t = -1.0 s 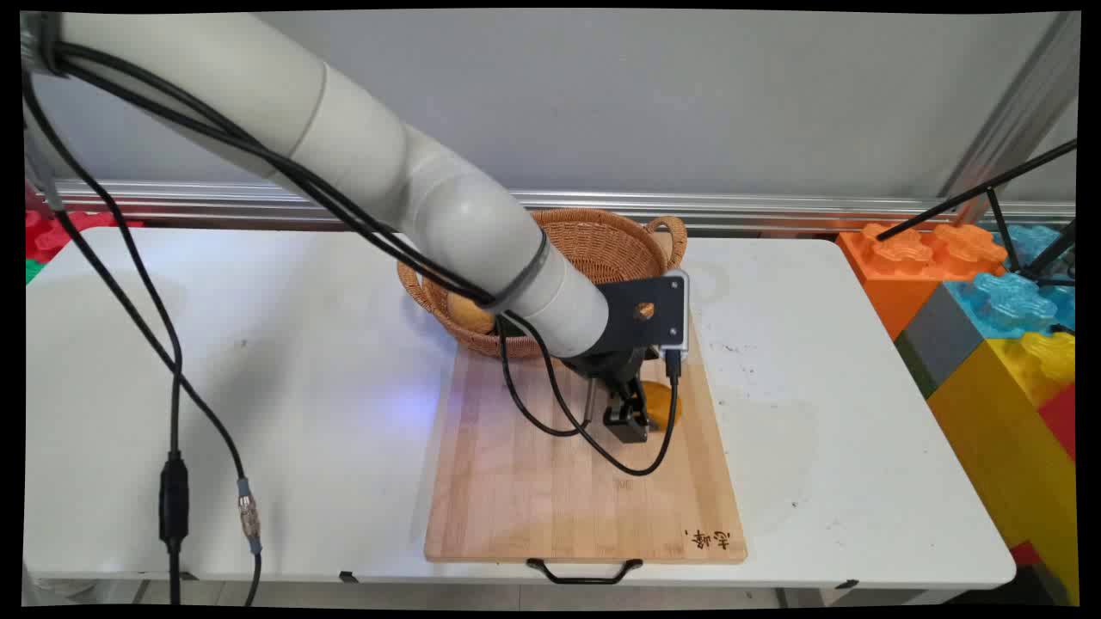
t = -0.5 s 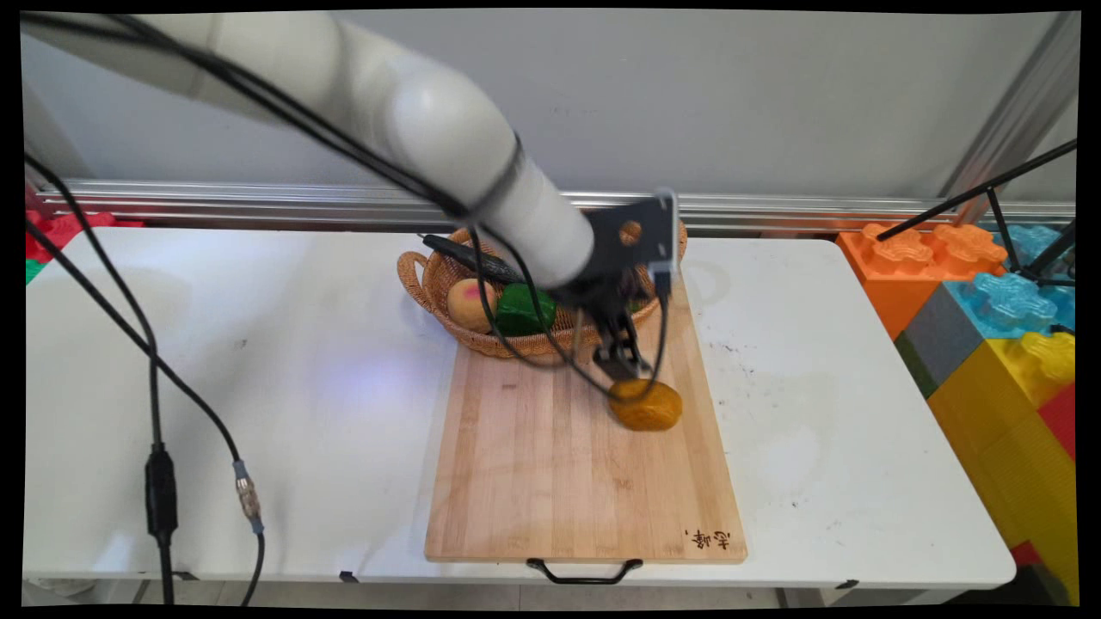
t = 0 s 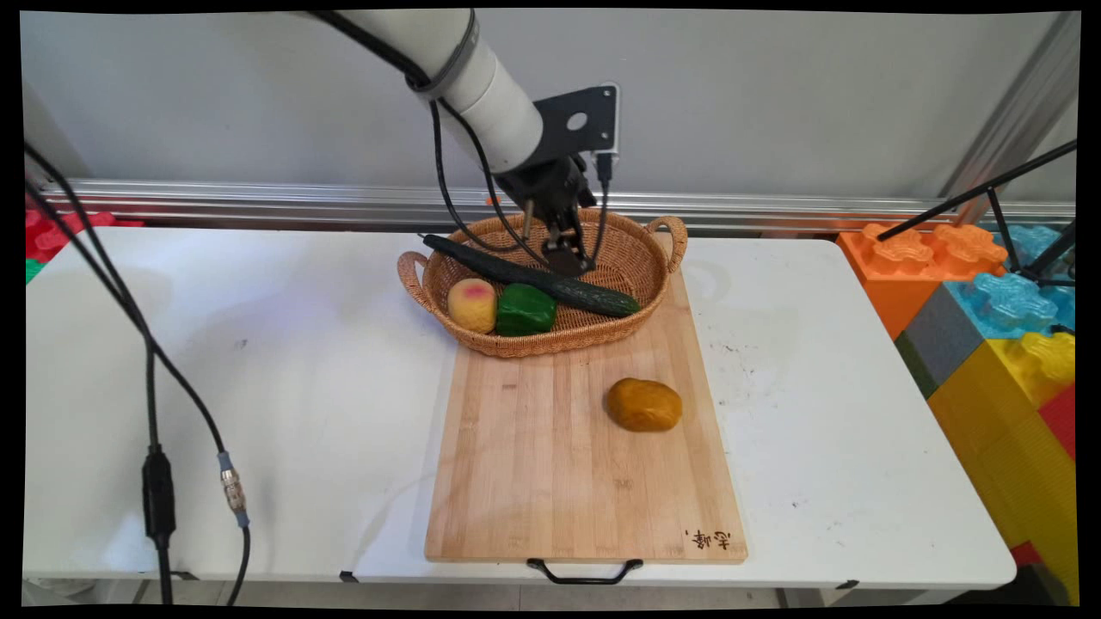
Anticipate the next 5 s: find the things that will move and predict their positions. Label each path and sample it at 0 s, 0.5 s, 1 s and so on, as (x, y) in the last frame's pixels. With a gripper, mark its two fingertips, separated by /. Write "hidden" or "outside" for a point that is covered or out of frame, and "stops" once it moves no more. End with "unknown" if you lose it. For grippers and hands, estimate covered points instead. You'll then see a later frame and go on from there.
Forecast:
long dark green cucumber: (532, 280) (532, 280) (532, 280) (532, 266) (532, 249) (532, 232) (522, 263) (512, 299) (500, 384) (516, 428) (541, 456)
black robot gripper: (569, 273)/(569, 248) (552, 285)/(555, 259) (555, 305)/(560, 278) (557, 290)/(561, 266) (559, 269)/(562, 250) (561, 249)/(562, 233) (553, 281)/(555, 264) (544, 317)/(548, 299) (537, 407)/(542, 385) (554, 457)/(559, 429) (580, 491)/(584, 456)

